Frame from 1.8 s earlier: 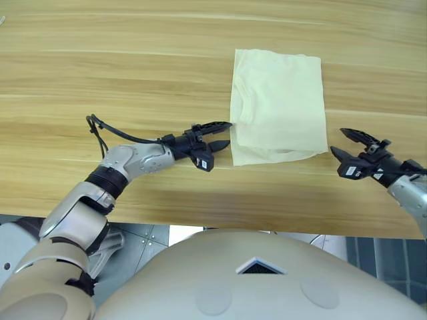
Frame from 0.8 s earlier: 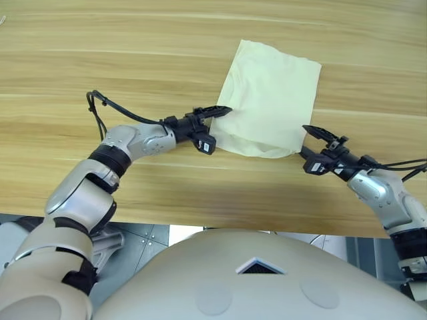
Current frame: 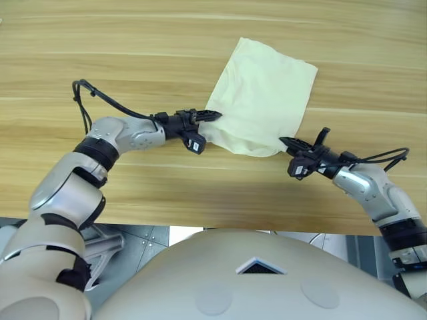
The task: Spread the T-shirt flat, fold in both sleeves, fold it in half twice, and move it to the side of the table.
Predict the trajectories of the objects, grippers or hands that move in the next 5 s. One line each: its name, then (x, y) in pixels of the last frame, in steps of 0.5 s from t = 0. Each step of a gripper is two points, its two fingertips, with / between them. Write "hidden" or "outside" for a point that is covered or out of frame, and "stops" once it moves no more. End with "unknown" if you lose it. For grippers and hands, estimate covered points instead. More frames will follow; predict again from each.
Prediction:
pale yellow T-shirt: (259, 100) (257, 99) (256, 97) (251, 108) (234, 146) (236, 118) (239, 101) (241, 84) (241, 69) (239, 57) (223, 131)
left gripper: (223, 115)/(221, 117) (218, 116)/(216, 117) (213, 117)/(211, 118) (211, 134)/(209, 136) (207, 194)/(205, 196) (196, 145)/(195, 147) (197, 119)/(197, 122) (197, 84)/(199, 87) (199, 60)/(201, 62) (200, 39)/(202, 41) (215, 165)/(213, 168)
right gripper: (279, 138)/(280, 141) (276, 136)/(277, 138) (274, 134)/(276, 137) (275, 137)/(276, 140) (276, 152)/(277, 154) (266, 135)/(267, 138) (269, 102)/(269, 105) (272, 78)/(270, 81) (273, 58)/(271, 62) (275, 35)/(272, 39) (250, 126)/(250, 129)

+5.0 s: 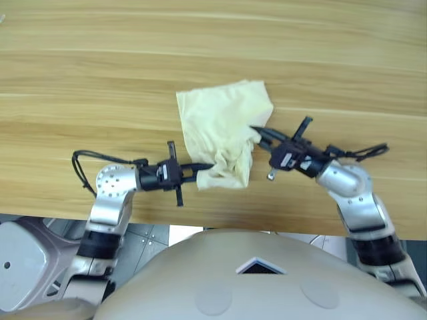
pale yellow T-shirt: (223, 131) (221, 145) (220, 126) (217, 125) (213, 118) (213, 118) (212, 118) (249, 108) (295, 95) (312, 91) (307, 97)
left gripper: (215, 165)/(213, 168) (199, 142)/(200, 146) (191, 125)/(193, 129) (185, 121)/(193, 129) (135, 89)/(132, 99) (145, 60)/(138, 69) (136, 48)/(128, 59) (118, 57)/(112, 68) (100, 70)/(96, 81) (90, 79)/(87, 90) (89, 77)/(87, 89)
right gripper: (250, 126)/(250, 129) (251, 127)/(251, 130) (261, 100)/(258, 103) (252, 77)/(238, 95) (264, 81)/(238, 105) (219, 80)/(194, 104) (221, 72)/(198, 92) (271, 76)/(251, 84) (331, 83)/(313, 77) (343, 35)/(306, 37) (325, 55)/(291, 69)

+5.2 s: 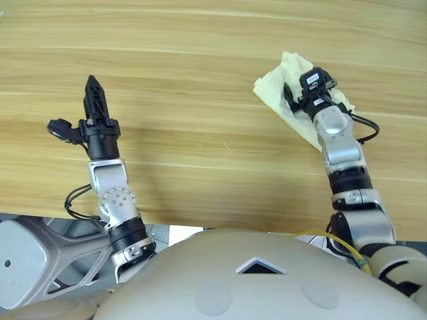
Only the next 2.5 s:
pale yellow T-shirt: (304, 101) (336, 96) (350, 94) stops
left gripper: (91, 75)/(88, 86) (79, 83)/(78, 94) (102, 78)/(93, 87) (140, 53)/(118, 59) (144, 17)/(119, 22) (143, 24)/(119, 27)
right gripper: (317, 69)/(285, 83) (363, 80)/(340, 76) (378, 56)/(349, 49) (372, 25)/(331, 23) (363, 42)/(327, 40) (359, 36)/(322, 36)

